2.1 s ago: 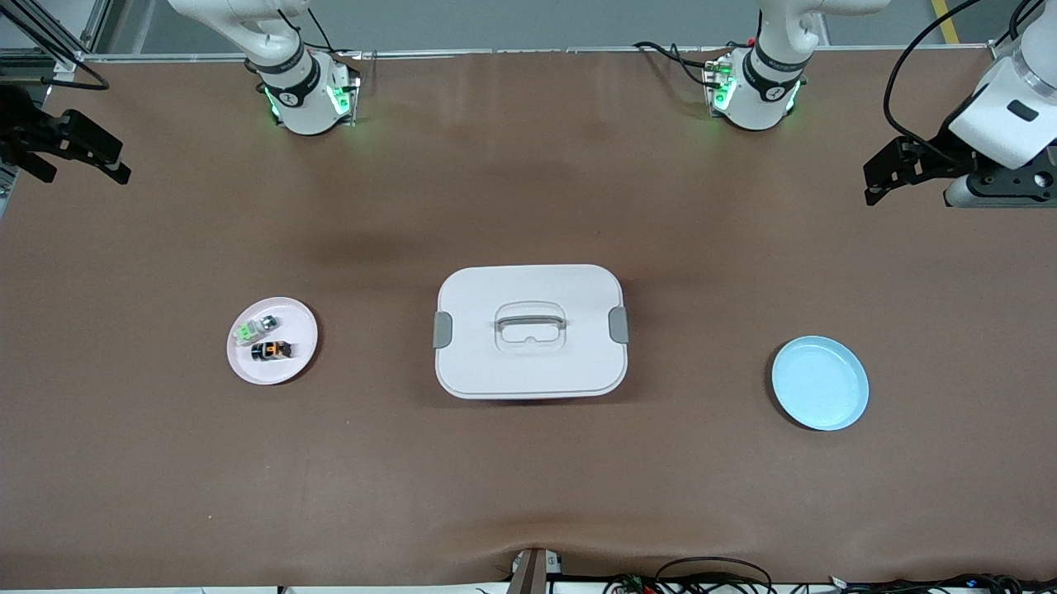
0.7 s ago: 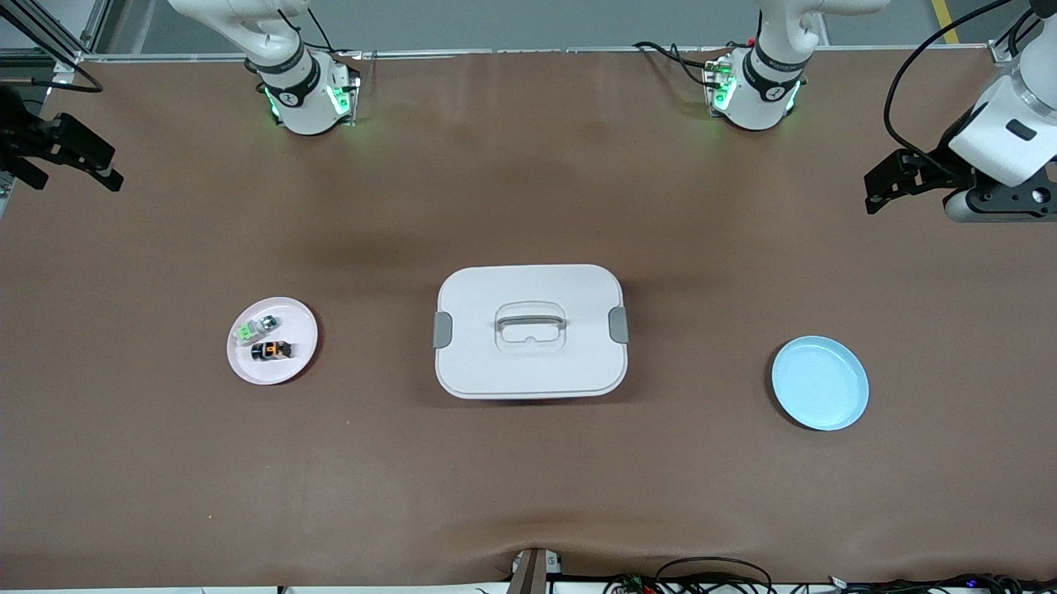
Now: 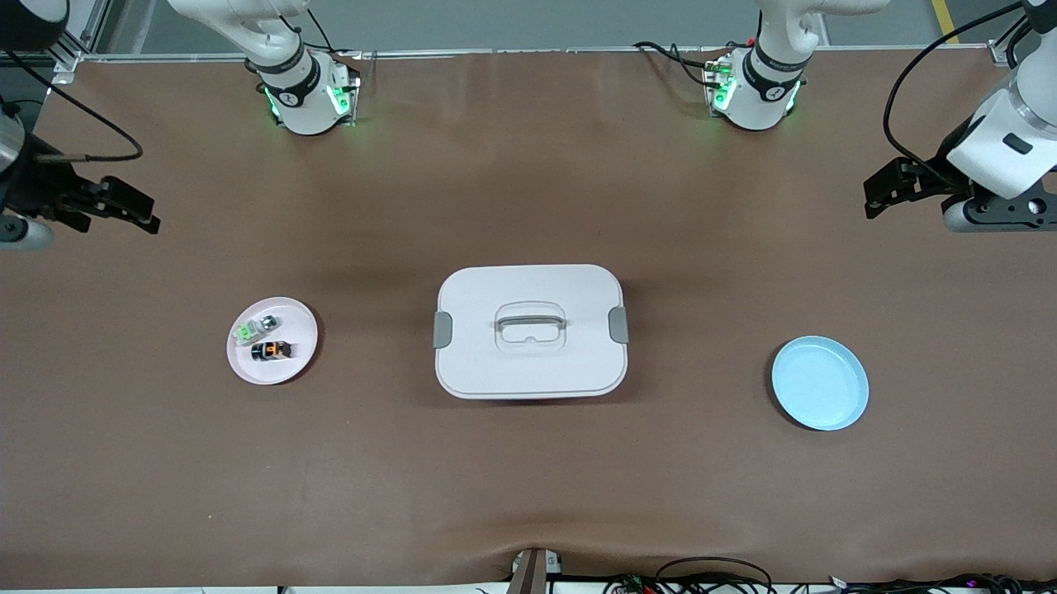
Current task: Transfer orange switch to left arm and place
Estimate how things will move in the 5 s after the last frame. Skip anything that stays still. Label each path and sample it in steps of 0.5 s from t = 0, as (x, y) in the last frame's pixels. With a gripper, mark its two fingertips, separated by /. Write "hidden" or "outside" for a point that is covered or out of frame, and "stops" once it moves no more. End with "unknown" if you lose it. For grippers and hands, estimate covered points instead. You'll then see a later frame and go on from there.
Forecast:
orange and black switch: (271, 350) (271, 350) (271, 350) (271, 350) (271, 350) (271, 350) (271, 350) (271, 350) (282, 336) (302, 312) (368, 282)
robot's right gripper: (91, 226)/(155, 228) (140, 271)/(197, 272) (184, 311)/(235, 312) (212, 341)/(258, 341) (231, 347)/(274, 346) (237, 350)/(280, 349) (246, 350)/(287, 348) (248, 350)/(287, 348) (257, 343)/(287, 343) (259, 309)/(291, 314) (357, 261)/(386, 282)

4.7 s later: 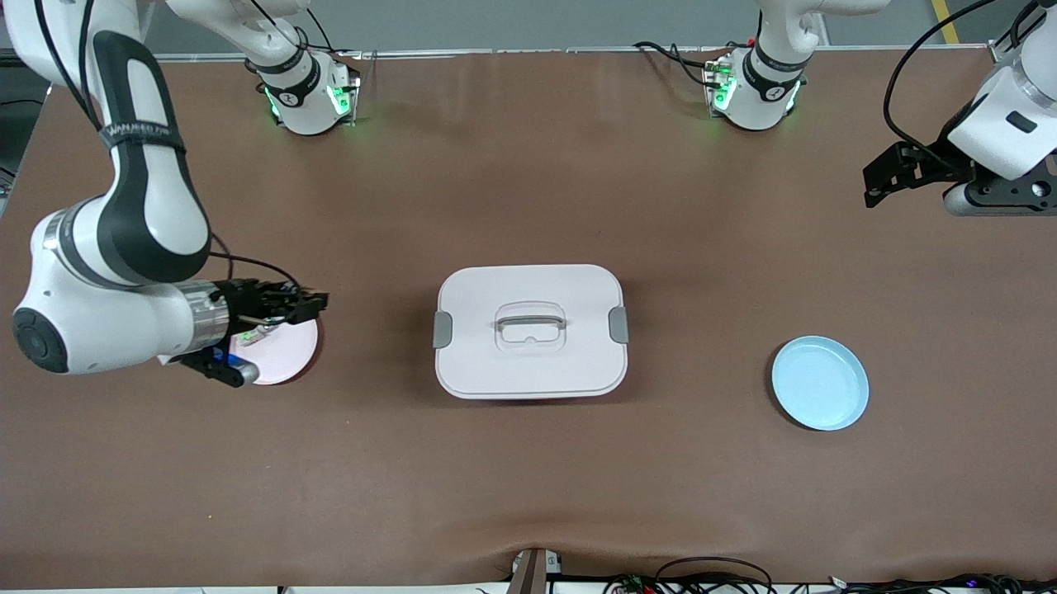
orange and black switch: (311, 302) (411, 267) (514, 246) (575, 229) (608, 220) (619, 219) (664, 239) (746, 281) (800, 321) hidden hidden
robot's left gripper: (870, 202)/(942, 202) (817, 191)/(883, 195) (693, 154)/(753, 161) (603, 173)/(656, 184) (593, 200)/(632, 206) (601, 208)/(625, 210) (623, 218)/(647, 220) (734, 272)/(758, 270) (792, 316)/(817, 319) (806, 327)/(828, 338) (830, 353)/(848, 370)
robot's right gripper: (293, 287)/(324, 298) (399, 243)/(426, 271) (512, 213)/(530, 255) (580, 191)/(593, 237) (614, 184)/(626, 229) (621, 183)/(633, 229) (625, 184)/(637, 237) (584, 213)/(600, 271) (495, 287)/(540, 307) (390, 341)/(447, 329) (255, 358)/(315, 336)

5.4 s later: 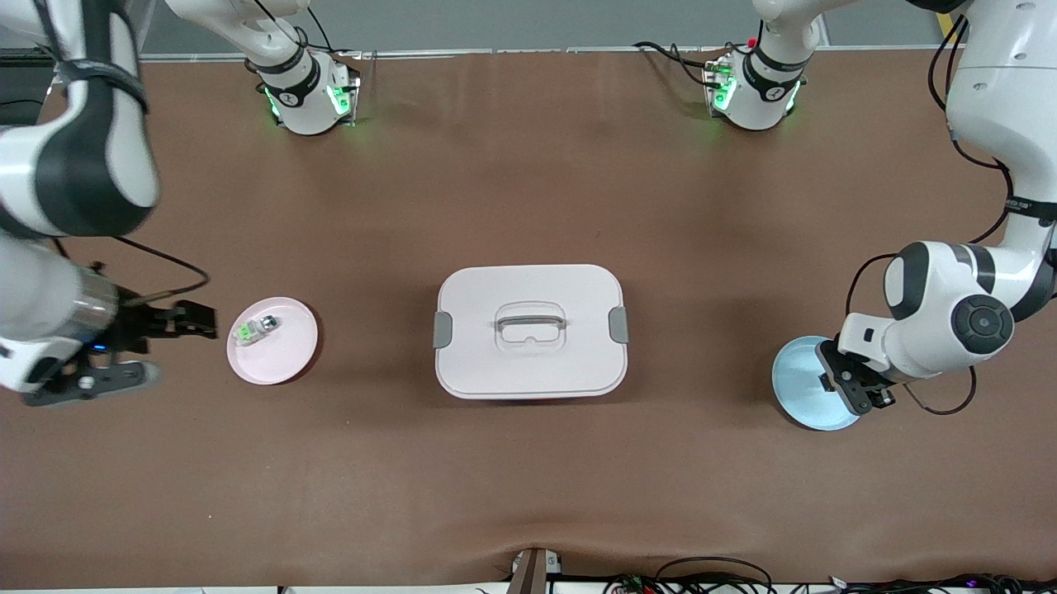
robot's left gripper: (833, 368)/(844, 388) (822, 377)/(827, 397) (817, 368)/(828, 400) (827, 356)/(862, 395) (834, 332)/(890, 354) (853, 297)/(920, 303) (878, 279)/(950, 281) (886, 215)/(957, 215) (872, 189)/(943, 192) (882, 179)/(955, 182) (882, 182)/(954, 184)
robot's right gripper: (146, 345)/(209, 332) (82, 331)/(149, 322) (17, 313)/(90, 310) (6, 295)/(80, 291) (10, 270)/(83, 266) (22, 229)/(95, 226) (20, 216)/(91, 214) (34, 205)/(99, 202) (40, 200)/(104, 197) (39, 199)/(104, 196) (28, 203)/(96, 201)

